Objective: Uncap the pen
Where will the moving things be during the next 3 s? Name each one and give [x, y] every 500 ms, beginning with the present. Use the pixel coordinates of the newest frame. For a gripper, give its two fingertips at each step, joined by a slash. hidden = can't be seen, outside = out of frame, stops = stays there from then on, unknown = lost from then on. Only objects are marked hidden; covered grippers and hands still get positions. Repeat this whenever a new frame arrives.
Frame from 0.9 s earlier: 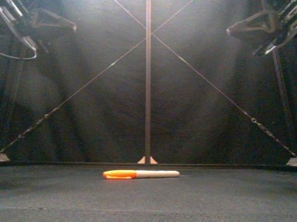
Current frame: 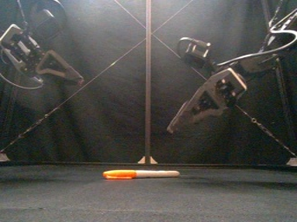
orange pen cap: [120, 174] [120, 174] [117, 167] [115, 138] [113, 121] [110, 121] [104, 121]
light gray marker pen body: [149, 174] [149, 174] [148, 168] [143, 141] [141, 125] [145, 126] [151, 126]
robot's left gripper: [74, 77]/[70, 72] [75, 84]/[65, 73] [76, 85]/[66, 74] [97, 96]/[89, 83] [108, 117]/[105, 107] [110, 121]/[109, 117] [94, 119]/[91, 115]
robot's right gripper: [177, 110]/[170, 115] [162, 153]/[156, 151] [161, 158]/[158, 157] [152, 115]/[151, 116] [152, 113]/[150, 115] [152, 113]/[151, 115] [170, 111]/[168, 113]

